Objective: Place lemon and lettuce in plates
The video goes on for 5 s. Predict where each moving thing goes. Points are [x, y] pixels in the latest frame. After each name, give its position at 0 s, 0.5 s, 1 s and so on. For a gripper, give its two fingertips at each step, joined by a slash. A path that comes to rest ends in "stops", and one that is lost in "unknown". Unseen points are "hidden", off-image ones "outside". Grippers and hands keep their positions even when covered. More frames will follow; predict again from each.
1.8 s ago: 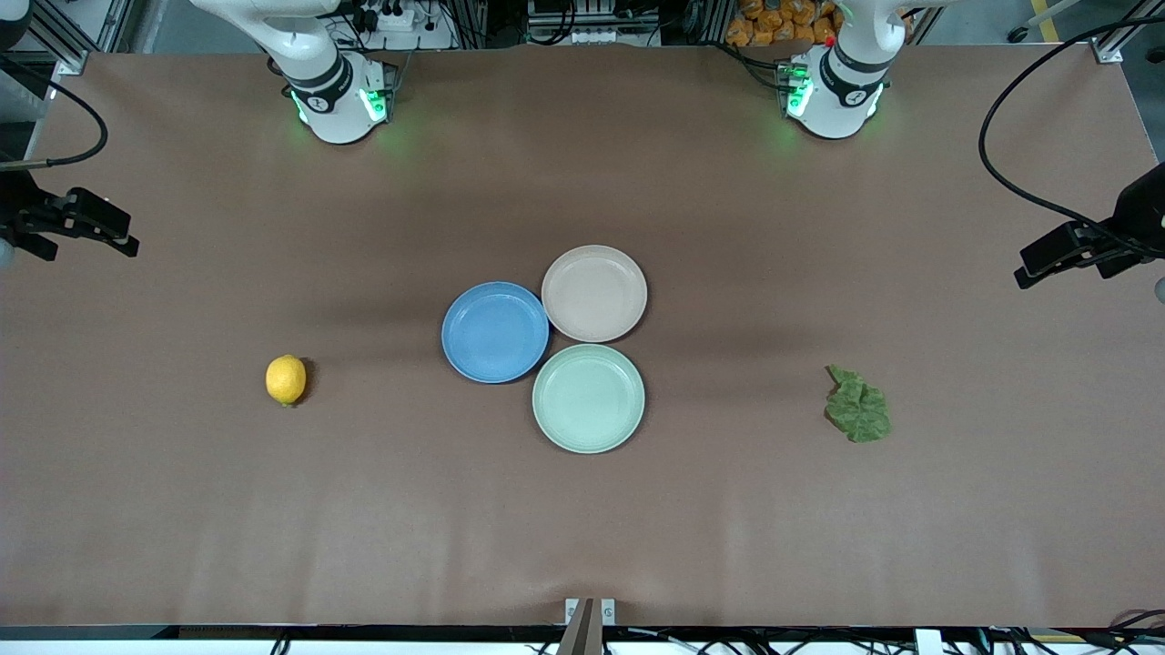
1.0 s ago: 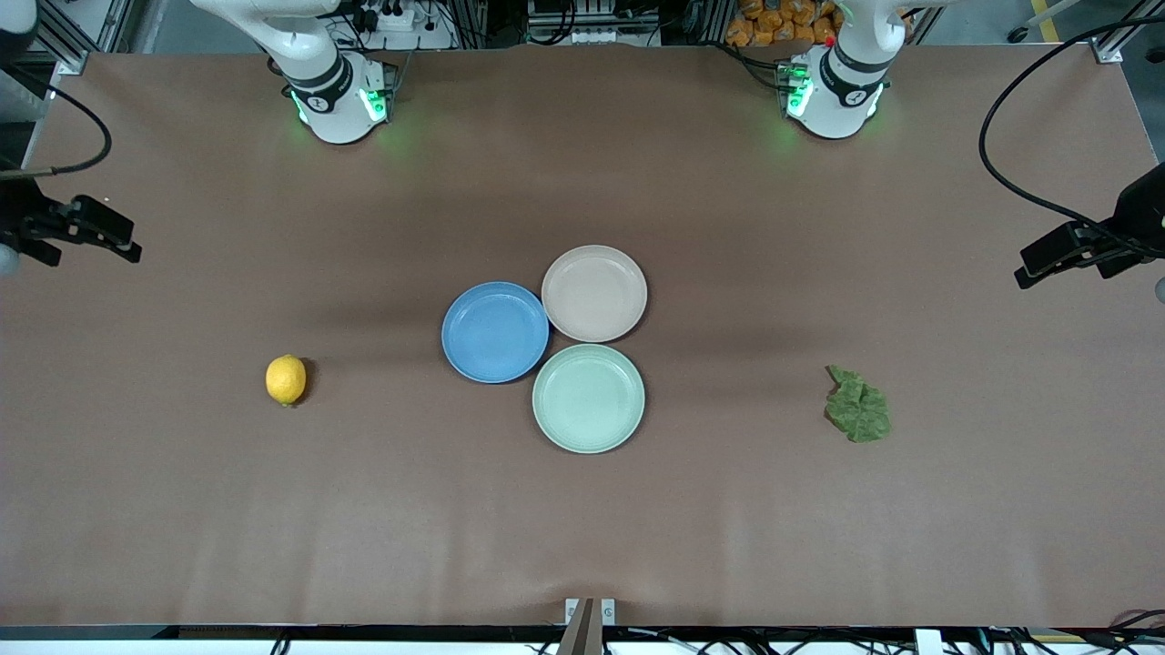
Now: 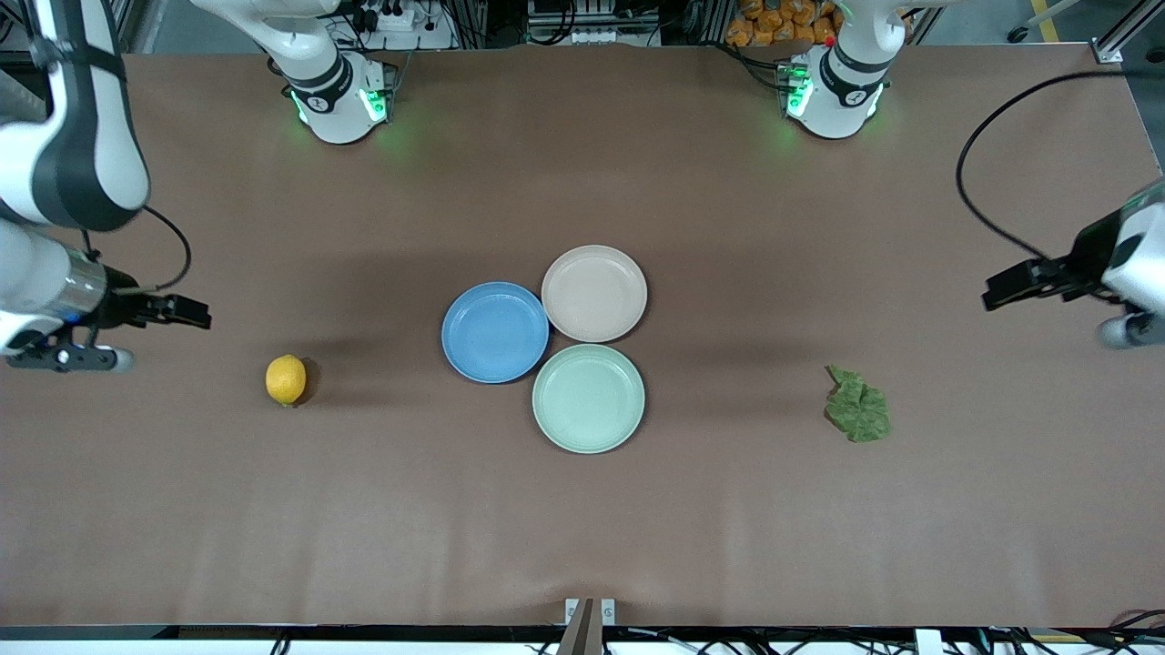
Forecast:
yellow lemon: [286, 378] [286, 378] [286, 378] [284, 380] [276, 384] [273, 385] [304, 382] [356, 379] [420, 374] [470, 361] [496, 337]
green lettuce leaf: [857, 406] [857, 406] [857, 406] [857, 406] [857, 406] [857, 406] [854, 407] [854, 411] [850, 409] [828, 395] [763, 360]
robot's left gripper: [986, 305]/[1056, 296] [914, 353]/[975, 347] [864, 399]/[916, 393] [837, 405]/[886, 401] [826, 400]/[873, 396] [825, 399]/[871, 395] [833, 399]/[859, 396] [843, 401]/[856, 400] [856, 402]/[857, 402] [830, 385]/[831, 385] [758, 343]/[759, 343]
robot's right gripper: [148, 322]/[207, 324] [202, 367]/[253, 368] [243, 377]/[289, 380] [262, 388]/[293, 390] [259, 395]/[287, 399] [240, 393]/[270, 399] [283, 391]/[312, 401] [333, 385]/[362, 398] [399, 382]/[428, 395] [453, 366]/[480, 378] [478, 336]/[505, 347]

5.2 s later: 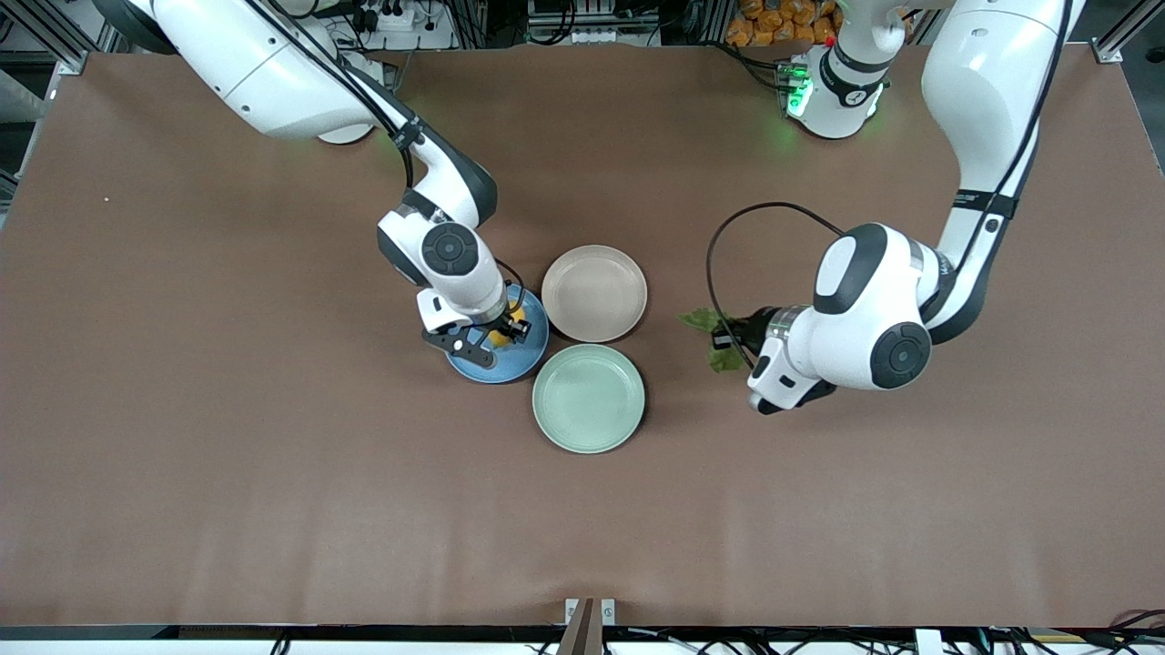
green lettuce leaf: [723, 340] [657, 327] [632, 319] [613, 311] [598, 306] stops
robot's left gripper: [719, 325]/[720, 325] [655, 313]/[656, 313] [613, 302]/[613, 302] [602, 296]/[603, 296] [598, 299]/[599, 298] [583, 307]/[602, 287] [624, 359]/[658, 324] [706, 379]/[749, 353] [823, 378]/[875, 362] [911, 340]/[972, 331] [996, 307]/[1066, 302]
robot's right gripper: [486, 326]/[513, 337] [478, 320]/[517, 338] [453, 336]/[497, 358] [398, 333]/[451, 350] [284, 318]/[342, 325] [163, 312]/[225, 311] [102, 306]/[169, 303] stops

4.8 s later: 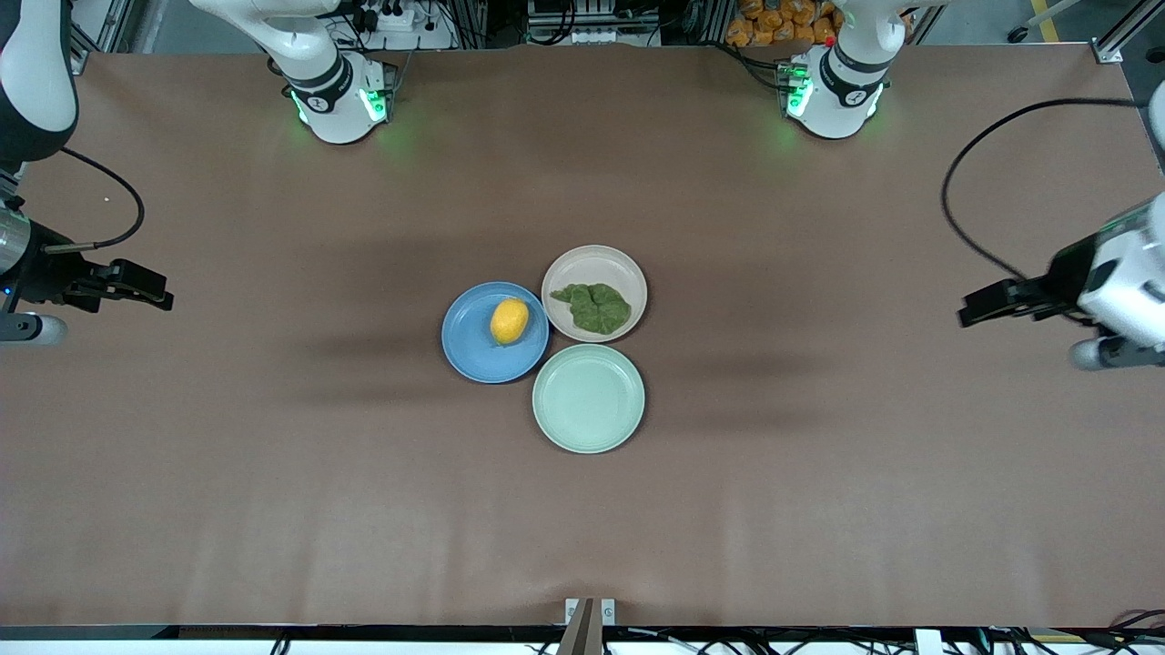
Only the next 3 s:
robot's left gripper: [961, 321]/[1027, 314] [1022, 296]/[1095, 294] [1035, 290]/[1114, 287] [1040, 273]/[1120, 270] [1048, 261]/[1130, 259] [1037, 263]/[1119, 261] unknown
robot's right gripper: [101, 305]/[168, 303] [101, 306]/[168, 303] [100, 307]/[167, 305] [96, 309]/[163, 307] [92, 309]/[159, 308] [63, 297]/[135, 295] unknown

